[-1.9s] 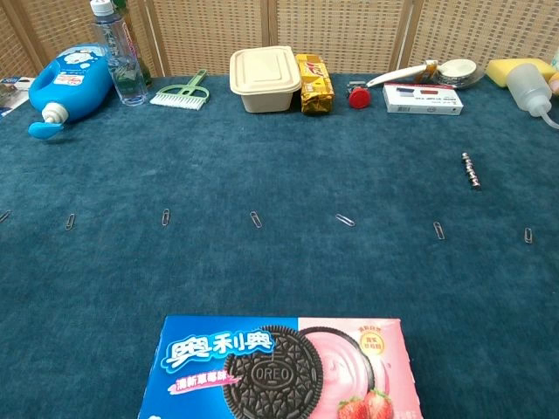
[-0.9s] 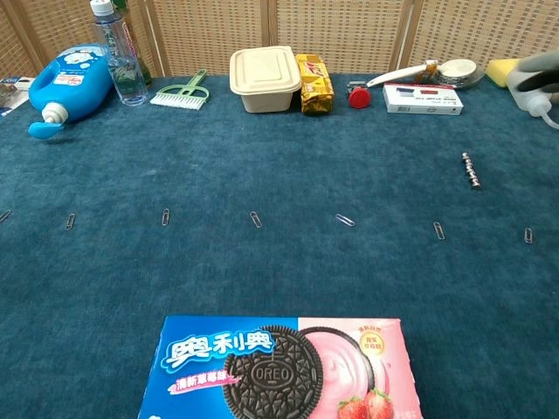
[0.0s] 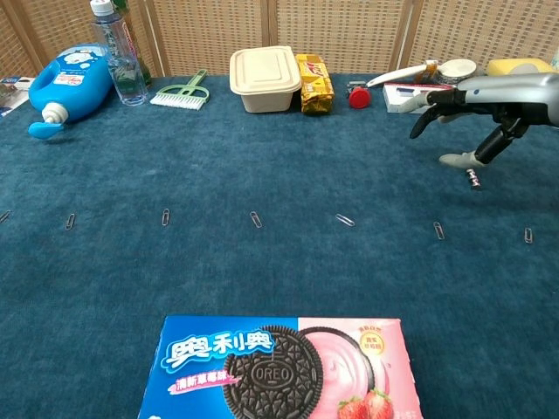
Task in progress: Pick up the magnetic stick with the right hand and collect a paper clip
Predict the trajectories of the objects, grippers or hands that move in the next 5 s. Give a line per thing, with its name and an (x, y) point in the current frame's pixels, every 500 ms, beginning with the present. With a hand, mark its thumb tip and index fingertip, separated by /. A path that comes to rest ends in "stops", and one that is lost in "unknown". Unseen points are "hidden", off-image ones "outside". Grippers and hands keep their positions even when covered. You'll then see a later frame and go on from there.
silver beaded magnetic stick: (471, 171) (471, 171) (471, 171) (471, 172) (472, 171) (475, 173) (494, 180) (491, 176) (491, 176) (496, 181) (501, 186)
five-fingered robot hand: (440, 159)/(399, 110) (453, 164)/(413, 123) (474, 168)/(438, 129) (477, 173)/(441, 134) (473, 172)/(438, 134) (481, 175)/(447, 136) (514, 179)/(481, 140) (522, 175)/(488, 134) (502, 175)/(471, 137) (507, 182)/(476, 144) (521, 189)/(489, 148)

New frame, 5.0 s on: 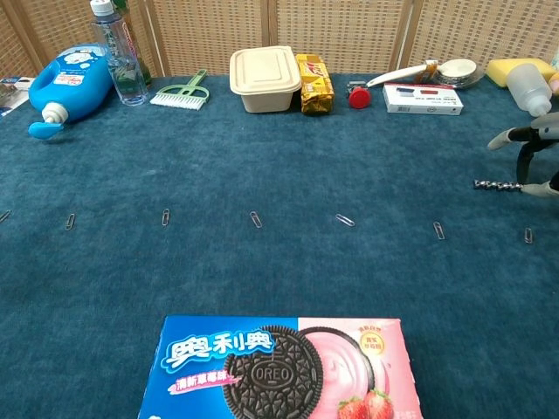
five-fingered robot hand: (521, 189)/(489, 148) (520, 150)/(480, 110) (542, 151)/(518, 133) (556, 151)/(531, 138) (557, 157)/(535, 145) (557, 169)/(549, 161) (550, 171)/(537, 158) (540, 172)/(526, 160) (532, 171)/(524, 161) (524, 178)/(517, 168) (517, 183)/(511, 174)

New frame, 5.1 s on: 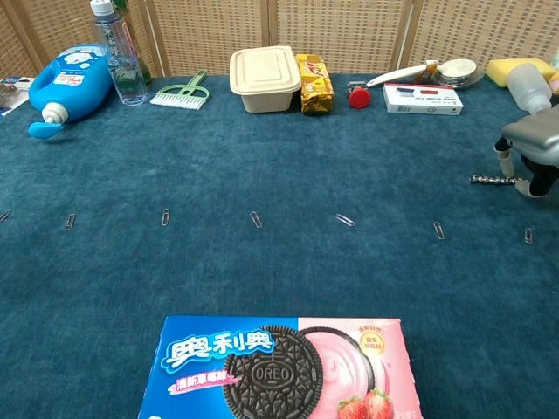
silver beaded magnetic stick: (500, 181) (500, 181) (499, 181) (499, 184) (496, 178) (486, 163) (465, 160) (455, 193) (460, 210) (467, 209) (464, 163)
metal paper clip: (438, 230) (438, 230) (438, 230) (438, 230) (438, 230) (438, 230) (438, 230) (438, 230) (438, 230) (448, 230) (441, 180)
five-fingered robot hand: (516, 184)/(509, 175) (511, 187)/(507, 177) (508, 187)/(505, 178) (508, 187)/(507, 181) (506, 179)/(504, 172) (498, 162)/(497, 156) (477, 158)/(473, 152) (468, 189)/(463, 183) (473, 207)/(467, 201) (479, 204)/(474, 199) (475, 161)/(471, 156)

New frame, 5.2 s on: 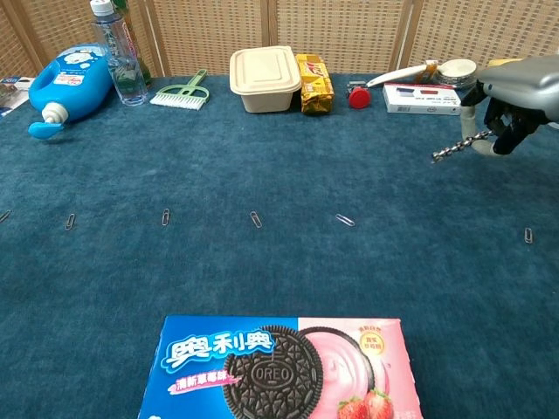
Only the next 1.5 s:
silver beaded magnetic stick: (463, 145) (458, 154) (447, 169) (447, 169)
metal paper clip: (438, 160) (437, 164) (432, 177) (432, 177)
five-fingered robot hand: (473, 144)/(470, 139) (475, 141)/(464, 117) (510, 122)/(489, 70) (557, 100)/(542, 49)

